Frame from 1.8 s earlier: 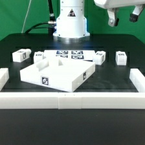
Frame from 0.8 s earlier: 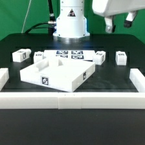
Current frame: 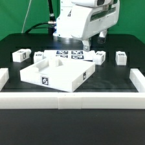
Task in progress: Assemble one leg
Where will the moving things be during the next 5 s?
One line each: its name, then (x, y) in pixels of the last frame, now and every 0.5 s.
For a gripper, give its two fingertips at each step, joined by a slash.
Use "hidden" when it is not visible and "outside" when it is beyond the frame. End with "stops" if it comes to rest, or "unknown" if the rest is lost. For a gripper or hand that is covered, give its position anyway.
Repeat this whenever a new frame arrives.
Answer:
white square tabletop: (59, 72) (59, 72) (59, 72) (59, 72) (57, 73) (58, 75) (61, 76) (66, 78) (73, 79) (90, 81) (105, 82)
robot gripper: (88, 51)/(101, 44) (85, 56)/(97, 47) (75, 66)/(85, 58) (74, 70)/(81, 63) (76, 69)/(79, 66) (77, 69)/(78, 66) (77, 70)/(78, 67) (77, 71)/(78, 68) (80, 72)/(80, 69) (92, 73)/(92, 70) (107, 75)/(106, 72)

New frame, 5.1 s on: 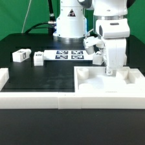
robot gripper: (109, 75)/(108, 72) (109, 76)/(108, 73) (110, 71)/(109, 64) (110, 64)/(109, 54) (111, 59)/(114, 48) (109, 55)/(120, 48) (105, 54)/(128, 51) (107, 52)/(132, 51) (108, 52)/(132, 51) (108, 52)/(133, 51) (108, 56)/(133, 56)

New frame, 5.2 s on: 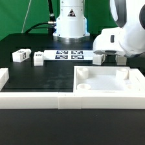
white table leg with tags: (121, 58) (121, 58) (121, 58) (121, 55) (124, 41) (125, 43) (127, 42) (128, 39) (127, 38) (123, 38) (122, 42)
robot gripper: (108, 58)/(133, 58) (110, 60)/(132, 60) (116, 60)/(126, 60) (116, 56)/(126, 56) (118, 41)/(129, 41) (119, 43)/(130, 43) (120, 42)/(132, 42) (122, 40)/(134, 39) (120, 38)/(133, 37) (116, 38)/(129, 37) (114, 42)/(128, 41)

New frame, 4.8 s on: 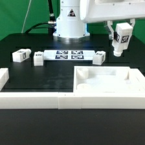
white table leg with tags: (122, 39) (120, 47) (130, 56) (136, 66) (137, 72) (137, 74) (135, 73) stops
robot gripper: (115, 39)/(129, 37) (113, 46)/(128, 45) (122, 56)/(138, 55) (129, 65)/(144, 63) (129, 72)/(144, 70) (128, 73)/(144, 72) (123, 74)/(144, 71) (122, 70)/(144, 67) (123, 67)/(144, 65) (124, 68)/(144, 64) (126, 69)/(143, 64)

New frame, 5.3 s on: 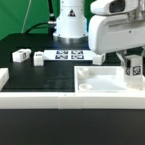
robot gripper: (129, 68)/(140, 65) (127, 67)/(141, 67) (125, 66)/(141, 69) (120, 65)/(144, 70) (121, 68)/(144, 66) (127, 69)/(144, 64) (131, 69)/(141, 66) (129, 69)/(143, 67) (126, 68)/(142, 69) (124, 67)/(140, 71) (121, 66)/(144, 70)

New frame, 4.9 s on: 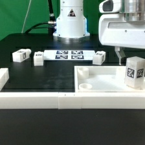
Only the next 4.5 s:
robot gripper: (122, 65)/(144, 71) (121, 68)/(144, 68) (124, 70)/(144, 64) (129, 69)/(143, 66) (128, 68)/(142, 67) (126, 67)/(141, 70) (125, 65)/(139, 72) (121, 65)/(142, 72) (119, 68)/(144, 70) (120, 69)/(144, 68)

